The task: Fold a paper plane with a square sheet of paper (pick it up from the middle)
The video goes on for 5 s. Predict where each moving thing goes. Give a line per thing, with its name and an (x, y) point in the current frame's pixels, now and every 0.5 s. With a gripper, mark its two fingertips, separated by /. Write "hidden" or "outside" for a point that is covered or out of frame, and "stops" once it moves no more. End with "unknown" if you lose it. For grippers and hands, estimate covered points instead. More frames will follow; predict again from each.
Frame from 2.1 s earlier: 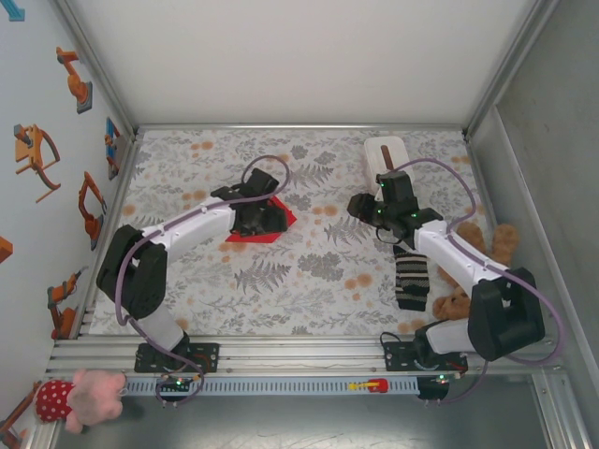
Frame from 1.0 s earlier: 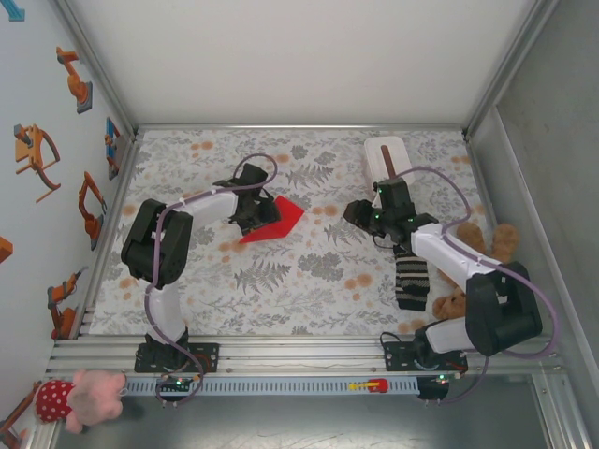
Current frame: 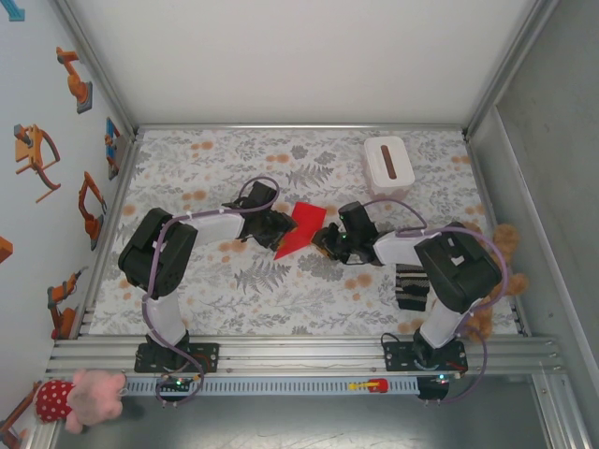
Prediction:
red folded paper: (300, 227) (301, 227) (302, 227) (302, 227) (306, 225) (312, 225) (316, 224) (317, 225) (317, 228) stops
robot's left gripper: (286, 242)/(296, 231) (287, 242)/(296, 231) (287, 242)/(296, 231) (287, 241)/(296, 231) (280, 228)/(298, 221) (282, 235)/(306, 244) (298, 232)/(314, 246) (299, 235)/(310, 245) (304, 242)/(310, 248) stops
robot's right gripper: (312, 242)/(317, 246) (310, 241)/(314, 245) (308, 231)/(311, 235) (309, 233)/(309, 233) (315, 228)/(315, 228) (321, 228)/(321, 229) (319, 228)/(319, 228) (319, 229)/(319, 229) (320, 227)/(325, 235) (334, 222)/(343, 234) (341, 224)/(352, 234)

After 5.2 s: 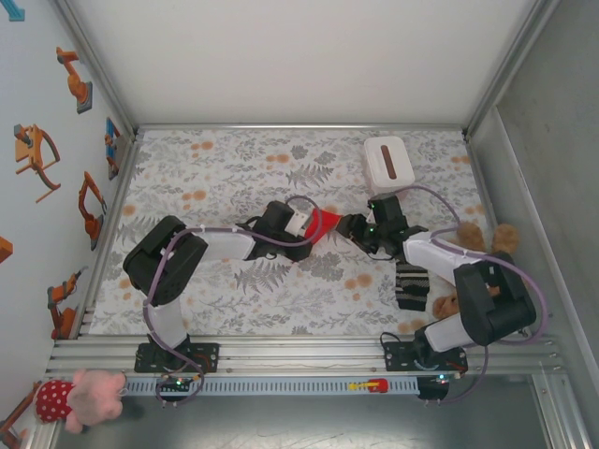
robot's right gripper: (338, 228)/(349, 237) (325, 236)/(337, 243) (321, 232)/(334, 239) (315, 230)/(329, 235) (313, 229)/(327, 234) (313, 230)/(327, 235) (319, 233)/(333, 238) (330, 217)/(342, 226) (341, 222)/(354, 232) (339, 247)/(344, 249) (338, 253)/(340, 254)

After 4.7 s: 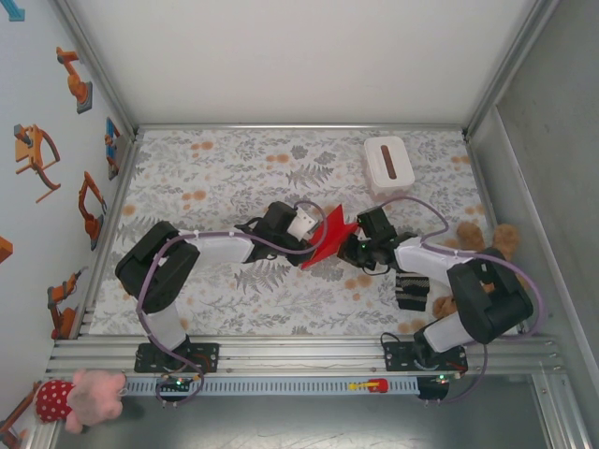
red folded paper: (328, 236) (326, 232) (324, 224) (320, 228) (325, 230) (322, 230) (318, 229) (316, 230) stops
robot's left gripper: (311, 248)/(314, 252) (315, 243)/(315, 244) (314, 238)/(314, 238) (316, 244)/(316, 244) (316, 243)/(317, 243) (306, 238)/(317, 248) (270, 238)/(293, 246) (255, 236)/(282, 239) (252, 238)/(280, 240) (253, 243)/(280, 244) (252, 243)/(279, 243)
robot's right gripper: (339, 254)/(341, 256) (337, 253)/(338, 253) (326, 242)/(326, 242) (325, 239)/(325, 239) (336, 242)/(337, 243) (341, 230)/(350, 237) (323, 226)/(336, 232) (322, 229)/(334, 235) (320, 226)/(333, 232) (316, 224)/(329, 230) (321, 229)/(325, 231)

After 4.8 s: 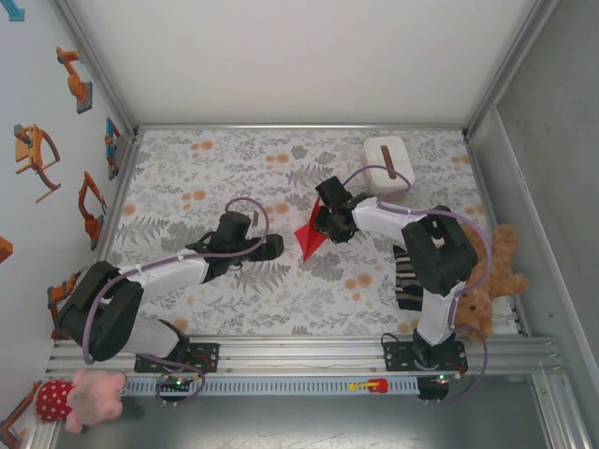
red folded paper: (313, 231) (315, 231) (308, 228) (301, 225) (301, 224) (301, 222) (304, 222) (308, 222) (308, 222) (310, 222) (320, 222)
robot's left gripper: (252, 244)/(280, 244) (253, 241)/(280, 241) (259, 240)/(283, 239) (283, 239)/(290, 237) (293, 240)/(298, 239) (302, 240)/(305, 239) (305, 241)/(307, 240) (306, 241)/(308, 240) (306, 241)/(308, 240) (305, 241)/(308, 240) (296, 232)/(305, 230)
robot's right gripper: (318, 228)/(327, 233) (323, 226)/(324, 226) (306, 217)/(306, 217) (304, 230)/(305, 230) (308, 231)/(308, 231) (308, 230)/(311, 233) (321, 230)/(328, 236) (332, 225)/(341, 230) (318, 221)/(325, 224) (319, 217)/(319, 217) (332, 219)/(332, 219)

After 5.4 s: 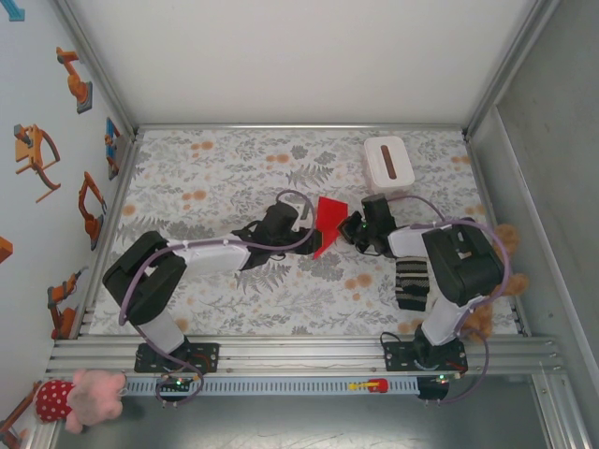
red folded paper: (328, 223) (329, 223) (326, 224) (324, 225) (323, 227) (323, 229) stops
robot's left gripper: (309, 237)/(321, 239) (316, 240)/(328, 248) (319, 241)/(331, 250) (317, 241)/(327, 249) (315, 243)/(325, 252) (314, 245)/(323, 254) (312, 245)/(321, 255) (307, 238)/(319, 250) (313, 249)/(325, 262) (313, 247)/(323, 257) (313, 249)/(319, 254)

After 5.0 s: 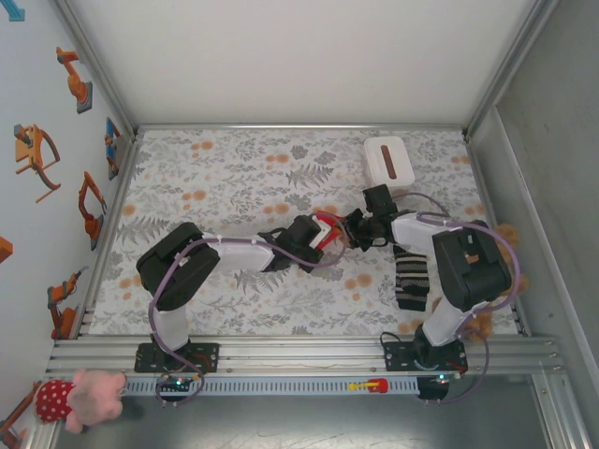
robot's right gripper: (336, 230)/(341, 238) (340, 222)/(349, 230) (332, 233)/(342, 238) (320, 234)/(331, 238) stops

